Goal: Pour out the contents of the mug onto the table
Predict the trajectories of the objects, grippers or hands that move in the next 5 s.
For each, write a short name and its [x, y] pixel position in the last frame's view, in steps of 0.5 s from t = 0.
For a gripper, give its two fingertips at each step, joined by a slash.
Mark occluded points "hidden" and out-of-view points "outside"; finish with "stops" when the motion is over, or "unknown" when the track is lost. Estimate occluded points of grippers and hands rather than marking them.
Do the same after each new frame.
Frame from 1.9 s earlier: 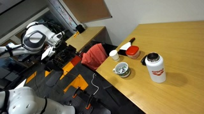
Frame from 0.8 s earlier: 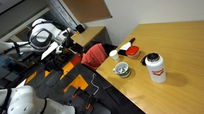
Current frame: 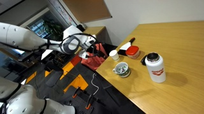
green and white mug: [122, 70] [122, 70] [122, 70] [122, 70] [122, 69] [122, 69] [123, 68] [119, 67] [113, 67] [109, 65] [107, 63]
green and white wrapped candies: [121, 70] [121, 70] [121, 70] [122, 70] [122, 69] [122, 69] [123, 68] [119, 67] [114, 67] [110, 66] [107, 65]
gripper: [106, 58]/[100, 57] [110, 59]/[104, 57] [114, 59]/[109, 56] [120, 61]/[116, 58] [122, 65]/[118, 60] [122, 65]/[120, 63] [122, 65]/[121, 64] [117, 64]/[116, 63] [110, 64]/[109, 64] [105, 63]/[105, 62] [103, 61]/[102, 60]

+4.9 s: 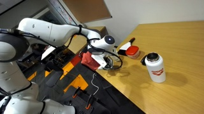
green and white mug: [107, 63] [107, 64] [105, 63] [104, 62] [104, 60] [104, 59] [103, 58] [103, 57] [103, 57] stops
green and white wrapped candies: [107, 65] [107, 65] hidden hidden hidden hidden hidden hidden [114, 73] stops
gripper: [103, 61]/[102, 60] [103, 62]/[102, 61] [102, 61]/[101, 61] [103, 59]/[102, 59] [103, 58]/[102, 57] [103, 56]/[102, 56] [102, 55]/[102, 55] [102, 54]/[101, 54] [101, 53]/[101, 53] [101, 52]/[101, 51] [101, 51]/[101, 50]

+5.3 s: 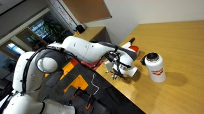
green and white mug: [104, 55] [101, 54] [103, 55] [106, 57] [110, 59] [115, 60] [119, 61] [124, 63] [127, 63] [129, 63] [130, 62]
gripper: [101, 51]/[101, 50] [99, 51]/[99, 50] [97, 52]/[97, 51] [100, 54]/[99, 54] [105, 55]/[105, 55] [113, 56]/[112, 55] [118, 57]/[117, 57] [120, 60]/[119, 59] [124, 60]/[123, 59] [127, 59]/[126, 59] [128, 58]/[125, 56]

